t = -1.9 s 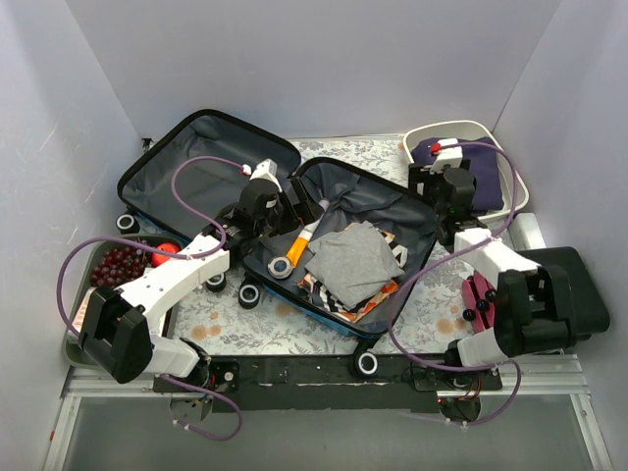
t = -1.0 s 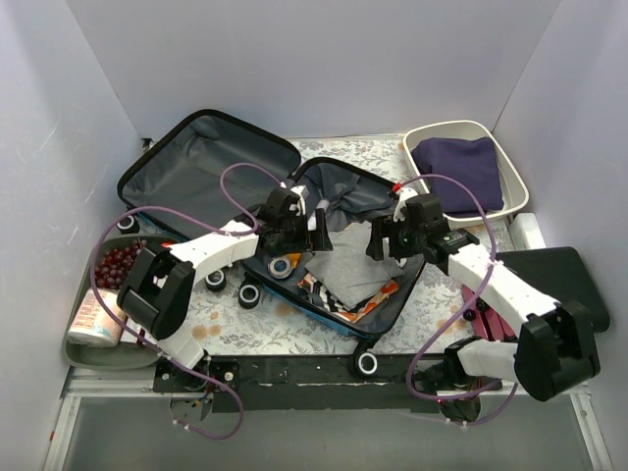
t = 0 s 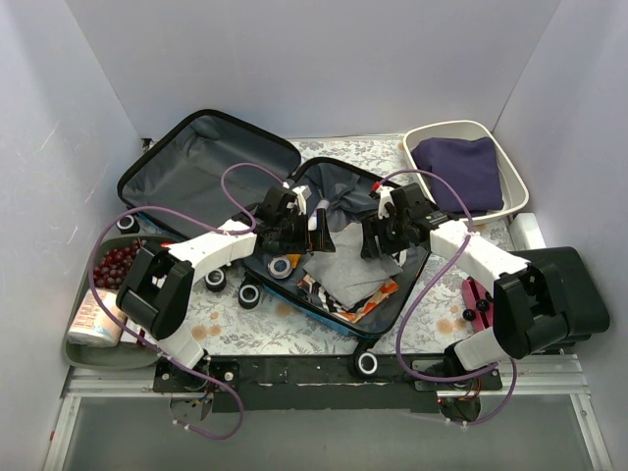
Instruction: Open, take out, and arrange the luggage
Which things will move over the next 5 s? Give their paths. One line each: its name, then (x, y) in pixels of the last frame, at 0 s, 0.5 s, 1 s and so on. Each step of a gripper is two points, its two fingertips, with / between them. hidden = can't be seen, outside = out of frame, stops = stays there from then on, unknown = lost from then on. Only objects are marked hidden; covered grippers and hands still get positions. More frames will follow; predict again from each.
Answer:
grey folded cloth: (353, 263) (352, 263) (364, 254) (376, 244) (379, 242) (379, 242) (381, 243) (385, 243) (383, 236) (385, 235) (386, 230)
robot's left gripper: (306, 252)/(334, 249) (308, 249)/(336, 246) (308, 247)/(335, 244) (311, 255)/(338, 251) (311, 253)/(338, 247) (330, 252)/(354, 240) (341, 242)/(360, 232) (361, 225)/(363, 224) (362, 220)/(364, 219) stops
robot's right gripper: (361, 255)/(380, 249) (368, 250)/(368, 250) (382, 236)/(382, 236) (399, 227)/(399, 227) (389, 225)/(418, 215) (389, 221)/(416, 212) (380, 230)/(405, 218) (371, 244)/(393, 225) (354, 254)/(379, 237) (355, 246)/(383, 234) (376, 234)/(382, 232)

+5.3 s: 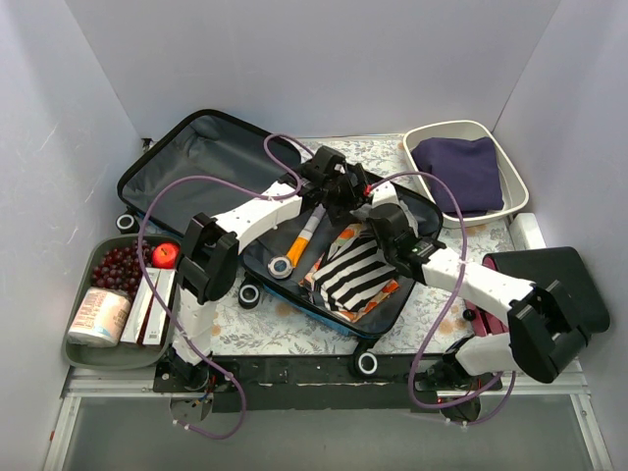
grey folded cloth: (387, 223) (380, 219) (393, 210) (418, 189) (449, 165) (458, 167) (449, 171) (462, 168) (495, 160) (491, 161) (479, 166)
robot's left gripper: (357, 221)/(383, 205) (325, 210)/(352, 192) (307, 203)/(335, 183) (283, 190)/(311, 168) (281, 203)/(309, 181) (279, 218)/(306, 197) (275, 223)/(303, 203) (274, 226)/(302, 208) stops
robot's right gripper: (388, 225)/(389, 225) (374, 216)/(375, 215) (380, 197)/(381, 196) (421, 160)/(421, 159) (454, 147)/(454, 146) (459, 149)/(460, 149) (454, 157)/(454, 157) (474, 152)/(474, 152) (505, 143)/(506, 142) (491, 144)/(491, 144) (458, 165)/(460, 164)

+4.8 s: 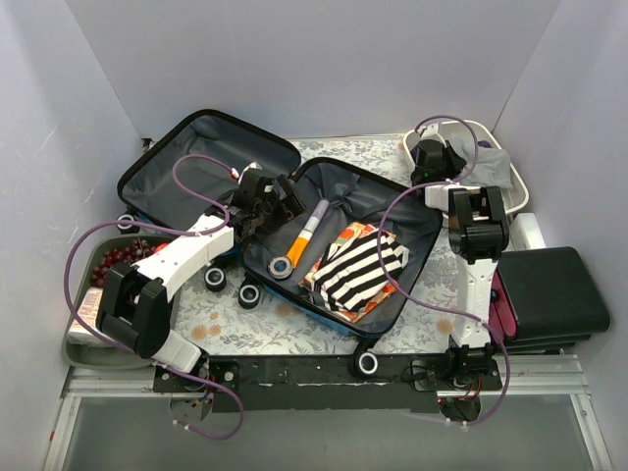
grey folded cloth: (479, 164) (480, 172) (467, 170) (464, 171) (460, 170) stops
robot's left gripper: (279, 226)/(306, 208) (279, 226)/(307, 208) (284, 229)/(311, 212) (285, 227)/(312, 209) (289, 215)/(317, 198) (292, 239)/(321, 227) (292, 236)/(321, 227) (293, 228)/(322, 221) (317, 232)/(336, 241) (329, 249)/(343, 257) (347, 259)/(349, 260)
robot's right gripper: (464, 162)/(465, 161) (460, 170)/(462, 170) (450, 161)/(452, 160) (426, 171)/(451, 165) (393, 157)/(422, 151) (374, 225)/(400, 217) (372, 249)/(391, 243) (373, 248)/(374, 248) (362, 249)/(362, 249) (357, 248)/(357, 248) (355, 250)/(355, 250)

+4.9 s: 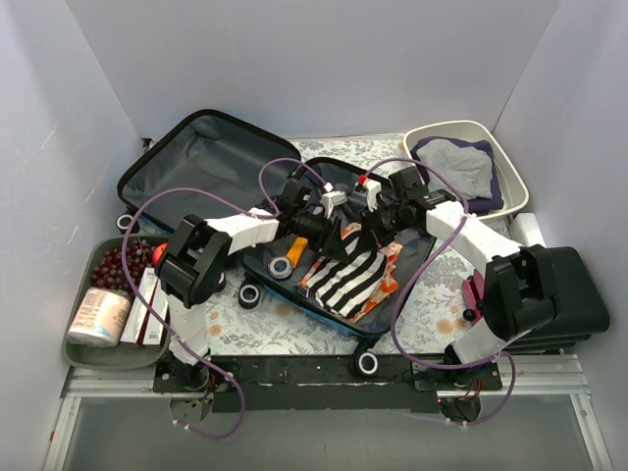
black and white striped cloth: (347, 275) (348, 276) (348, 276) (347, 276) (348, 275) (350, 273) (354, 266) (358, 253) (363, 245) stops
robot's left gripper: (345, 258)/(349, 261) (347, 261)/(348, 262) (344, 262)/(345, 264) (343, 263)/(344, 265) (339, 258)/(345, 269) (326, 238)/(341, 258) (316, 237)/(333, 257) (313, 246)/(333, 260) (311, 247)/(333, 259) (321, 248)/(348, 242) (322, 266)/(345, 256)
robot's right gripper: (355, 250)/(355, 250) (351, 253)/(369, 242) (358, 248)/(367, 232) (352, 266)/(354, 250) (349, 260)/(350, 256) (356, 254)/(358, 251) (366, 237)/(368, 234) (377, 229)/(379, 227) (378, 226)/(393, 212) (374, 231)/(394, 216) (377, 226)/(395, 217)

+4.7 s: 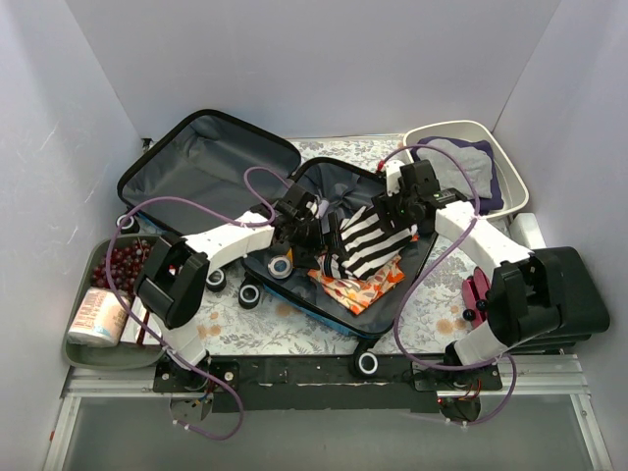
black and white striped cloth: (365, 243) (367, 243) (369, 238) (370, 236) (369, 238) (370, 238) (373, 238) (377, 234) (378, 235) (378, 234) (378, 223)
robot's left gripper: (320, 267)/(347, 257) (326, 265)/(343, 257) (341, 257)/(342, 257) (340, 254)/(343, 252) (334, 260)/(342, 257) (335, 264)/(344, 261) (343, 261)/(344, 260) (347, 249)/(348, 248) (349, 242)/(350, 242) (348, 241)/(349, 240) (346, 232)/(348, 232)
robot's right gripper: (380, 228)/(400, 218) (376, 226)/(392, 217) (377, 218)/(381, 216) (381, 216)/(381, 216) (381, 218)/(382, 217) (382, 218)/(383, 218) (384, 217)/(385, 216) (391, 210)/(392, 210) (391, 217)/(396, 215) (393, 227)/(393, 227) (395, 202)/(395, 202)

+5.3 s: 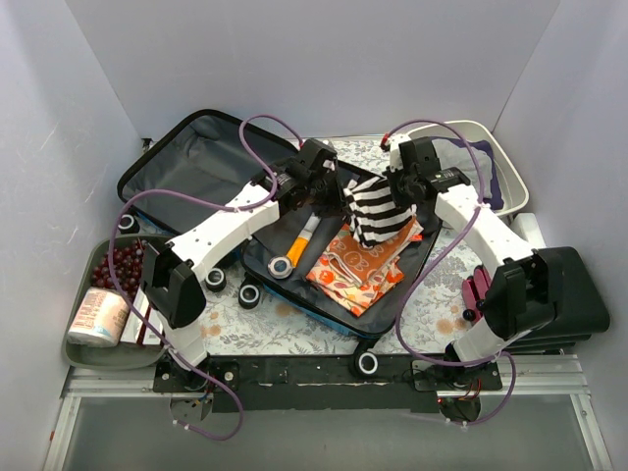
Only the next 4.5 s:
black and white striped cloth: (378, 211) (389, 185) (424, 164) (453, 159) (455, 164) (458, 165) (461, 164) (456, 170) stops
robot's left gripper: (350, 213)/(351, 212) (360, 196)/(362, 195) (383, 182)/(384, 182) (410, 173)/(411, 173) (415, 174)/(416, 174) (414, 171)/(424, 170) (393, 168)/(419, 167) (369, 150)/(401, 150) (316, 206)/(349, 201) (315, 247)/(346, 239)
robot's right gripper: (397, 198)/(397, 198) (419, 167)/(419, 167) (451, 154)/(451, 154) (465, 150)/(465, 150) (456, 164)/(456, 164) (472, 153)/(472, 153) (466, 152)/(477, 151) (452, 158)/(481, 162) (414, 159)/(445, 162) (394, 174)/(426, 169)

